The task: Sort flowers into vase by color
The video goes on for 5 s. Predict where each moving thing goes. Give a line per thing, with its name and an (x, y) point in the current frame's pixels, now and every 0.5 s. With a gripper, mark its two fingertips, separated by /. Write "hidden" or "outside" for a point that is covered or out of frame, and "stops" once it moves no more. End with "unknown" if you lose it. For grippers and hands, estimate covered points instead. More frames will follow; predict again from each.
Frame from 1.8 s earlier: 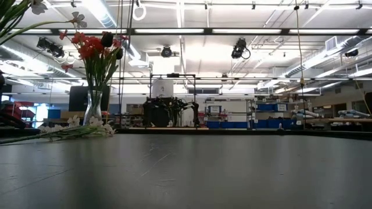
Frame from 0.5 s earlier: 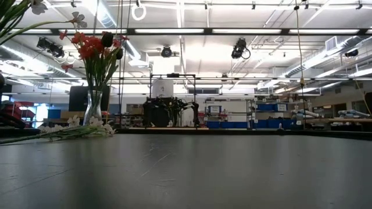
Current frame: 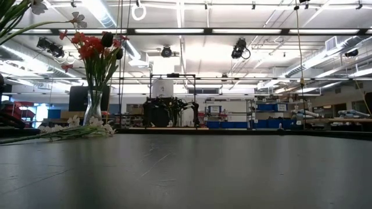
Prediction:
robot's left gripper: outside outside outside outside outside outside outside outside outside outside (115, 6)/outside

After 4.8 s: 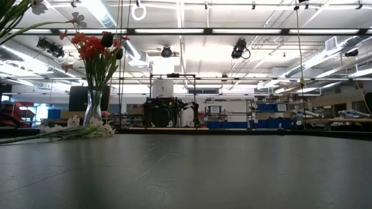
white flower bouquet: (78, 130) (78, 130) (78, 130) (78, 130) (78, 130) (78, 130) (78, 130) (88, 130) (111, 123) (153, 74) (169, 19)
robot's left gripper: outside (123, 23)/(131, 5) (105, 34)/(116, 19) (108, 49)/(119, 37) (127, 65)/(141, 58) (91, 102)/(107, 101) (60, 129)/(80, 129) (69, 137)/(75, 137) (93, 129)/(94, 129) (142, 80)/(142, 80) (173, 15)/(173, 14)
robot's right gripper: outside outside (188, 39)/(194, 50) (175, 59)/(184, 68) (225, 46)/(234, 52) (239, 44)/(247, 49) (239, 46)/(248, 51) (239, 46)/(248, 51) (235, 42)/(243, 48) (229, 30)/(237, 39) outside/(204, 3)

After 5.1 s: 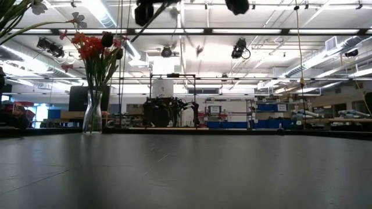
white flower bouquet: (171, 8) (170, 5) (172, 5) (194, 3) hidden (158, 10) (157, 12) (156, 13) (137, 12) (104, 11) (71, 11)
robot's left gripper: (177, 3)/(177, 2) outside outside (176, 2)/outside (179, 1)/outside outside outside outside outside outside outside

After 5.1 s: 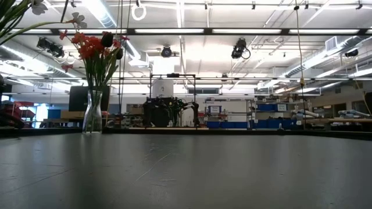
white flower bouquet: (65, 10) (57, 10) (62, 10) hidden hidden hidden hidden hidden hidden hidden hidden

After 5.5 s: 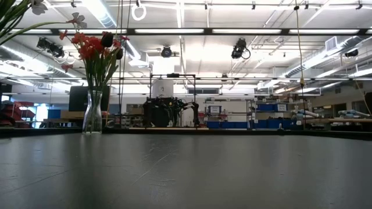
white flowers with green leaves: (19, 19) (19, 19) (19, 19) (19, 19) (17, 14) (17, 12) (17, 12) (17, 11) (14, 9) (8, 6) (7, 8)

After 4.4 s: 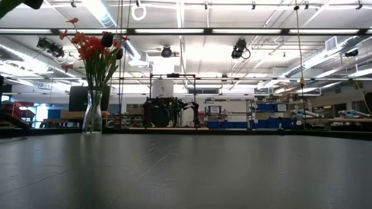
white flower bouquet: hidden hidden hidden (95, 2) hidden hidden hidden hidden (39, 5) (50, 12) (70, 16)
robot's left gripper: outside outside outside outside outside outside outside outside outside outside (4, 0)/outside

